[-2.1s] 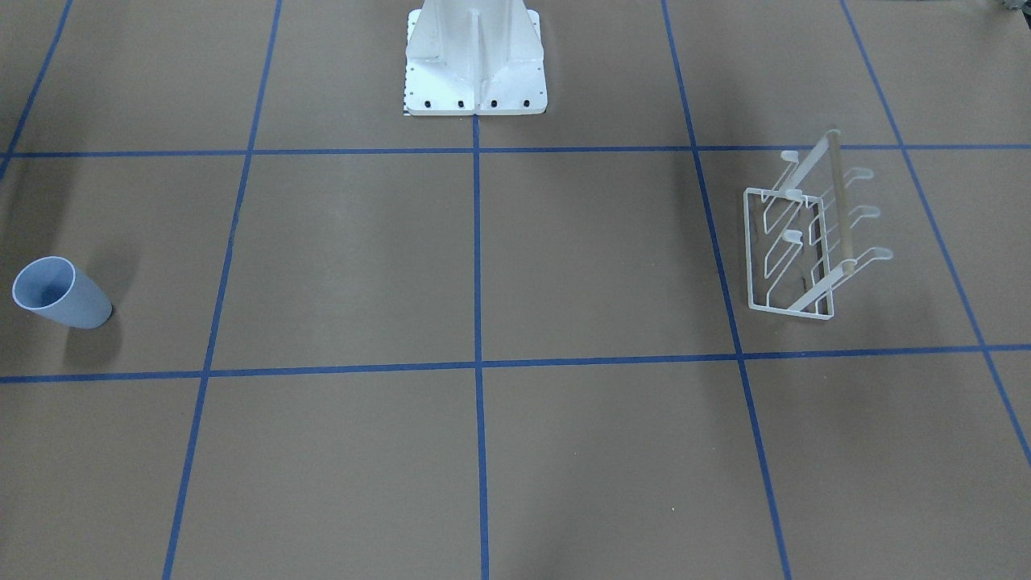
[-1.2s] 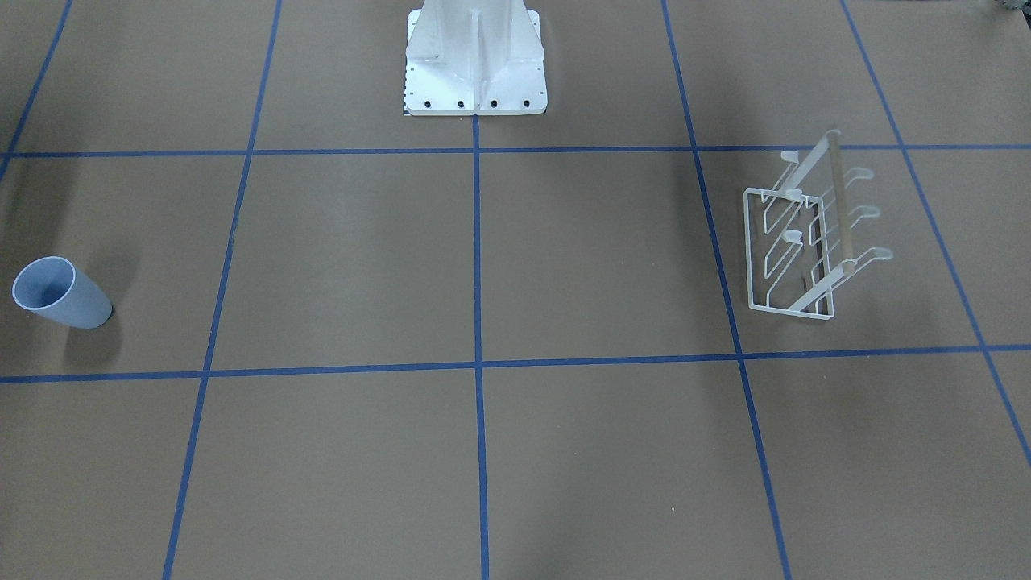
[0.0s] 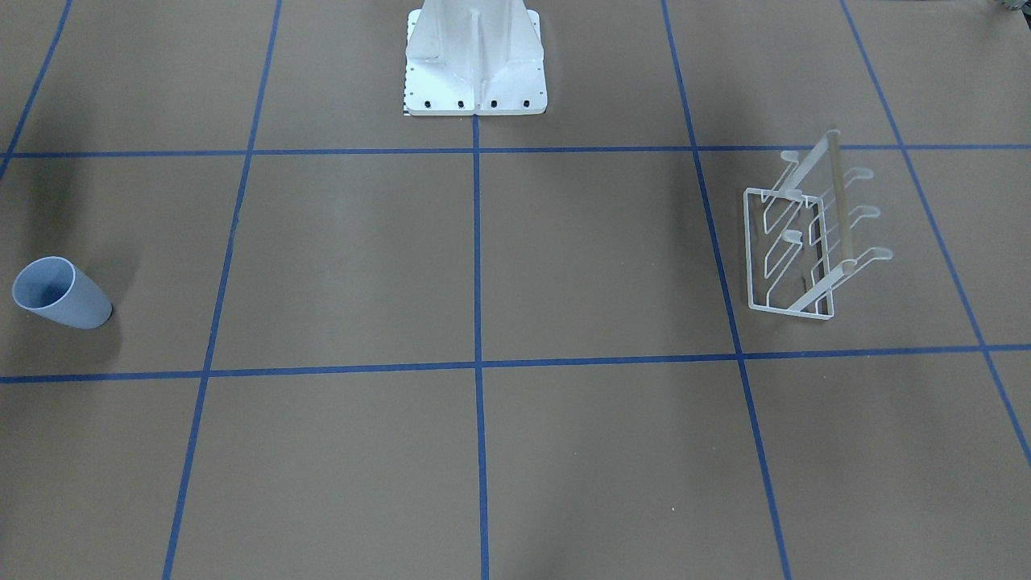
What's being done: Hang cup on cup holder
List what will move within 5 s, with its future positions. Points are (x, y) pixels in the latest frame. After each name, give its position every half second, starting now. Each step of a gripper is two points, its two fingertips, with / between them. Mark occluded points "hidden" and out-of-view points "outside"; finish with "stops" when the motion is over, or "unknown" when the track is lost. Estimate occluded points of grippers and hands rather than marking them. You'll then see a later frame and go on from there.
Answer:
light blue cup: (63, 293) (63, 293) (63, 293) (63, 293) (63, 293) (63, 293) (73, 288) (104, 272) (147, 251) (191, 225) (240, 165)
robot's left gripper: outside outside outside outside outside outside outside outside outside (967, 249)/(920, 238) (818, 223)/(785, 192)
robot's right gripper: outside outside outside (29, 284)/outside (40, 291)/outside (54, 293)/outside (39, 299)/(34, 301) (65, 274)/(62, 275) (106, 260)/(103, 262) (152, 233)/(150, 234) (183, 188)/(181, 191)

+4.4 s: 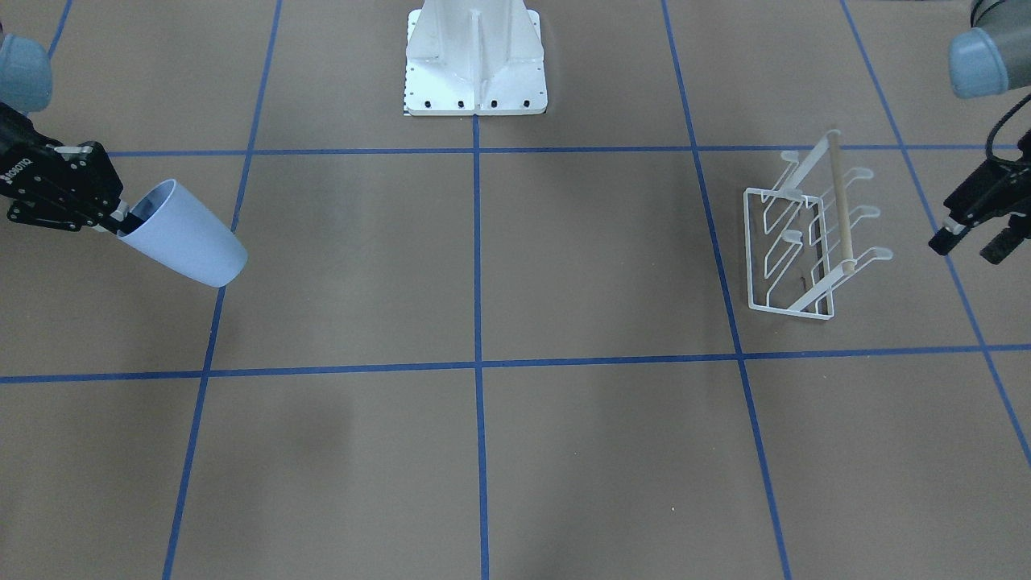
light blue cup: (184, 234) (233, 174) (283, 114) (326, 62) (352, 38) (378, 14) (393, 1) (396, 1) (399, 0) stops
robot's left gripper: (989, 250)/(939, 241) (840, 229)/(807, 200) (660, 163)/(633, 117) (532, 83)/(513, 28) (486, 44)/outside (472, 29)/outside (464, 20)/outside (458, 9)/outside (456, 8)/outside (454, 4)/outside outside
robot's right gripper: (147, 237)/(145, 239) (177, 195)/(175, 197) (244, 141)/(243, 144) (315, 78)/(315, 81) (359, 35)/(359, 39) (370, 16)/(371, 20) (375, 7)/(376, 11) (383, 6)/(384, 10) (387, 3)/(388, 7) (388, 4)/(389, 8) outside/(391, 15)

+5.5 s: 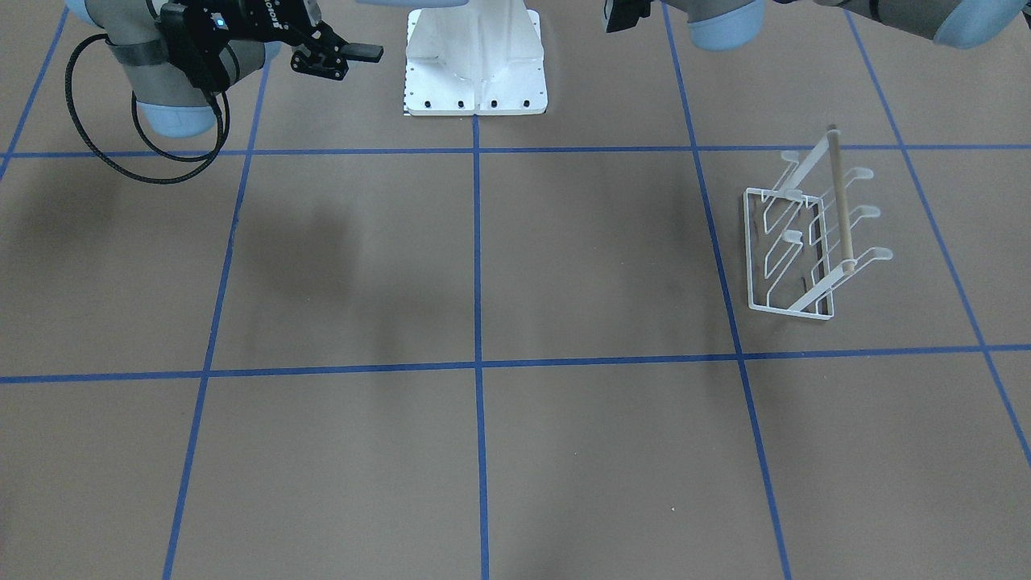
light blue cup: (409, 0) (430, 7) (481, 74) (536, 147) (594, 210) (667, 198) (750, 195) (794, 202) (815, 213) (823, 223) (817, 230)
robot's left gripper: outside (463, 9)/outside (508, 103)/(494, 73) (571, 187)/(546, 163) (636, 194)/(598, 174) (704, 175)/(663, 159) (798, 176)/(747, 170) (850, 170)/(794, 176) (866, 184)/(810, 194) (863, 198)/(808, 209) (854, 207)/(801, 218)
robot's right gripper: outside/(383, 50) outside/(351, 77) (228, 178)/(221, 242) (75, 338)/(26, 378) outside outside outside outside outside outside outside

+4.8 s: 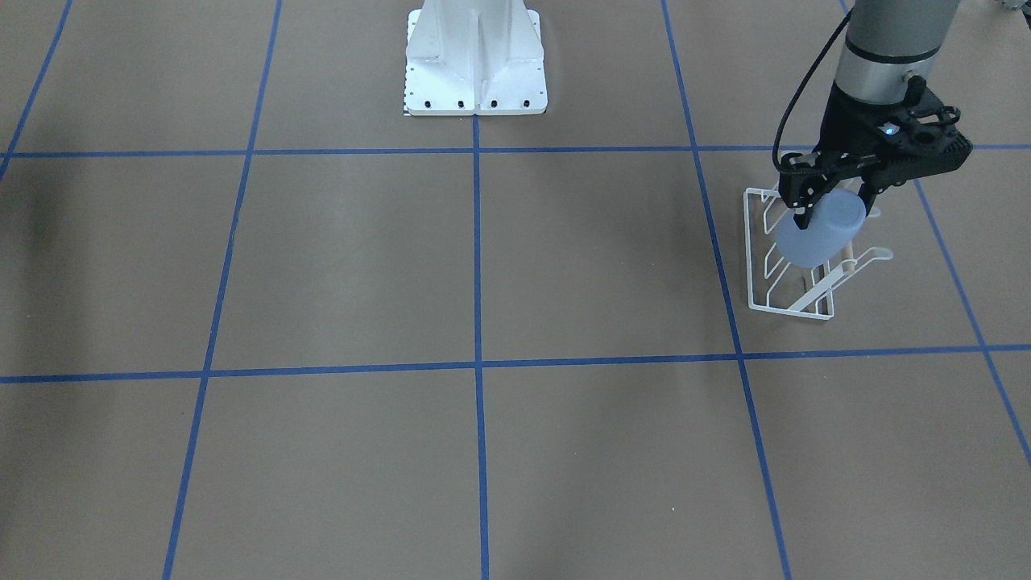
light blue cup: (818, 229) (814, 232) (803, 238) (787, 246) (772, 253) stops
robot's left gripper: (858, 205)/(804, 216) (851, 210)/(799, 221) (846, 216)/(795, 227) (850, 220)/(791, 233) (864, 225)/(798, 233) (919, 219)/(847, 224) outside/(979, 214) outside outside outside outside

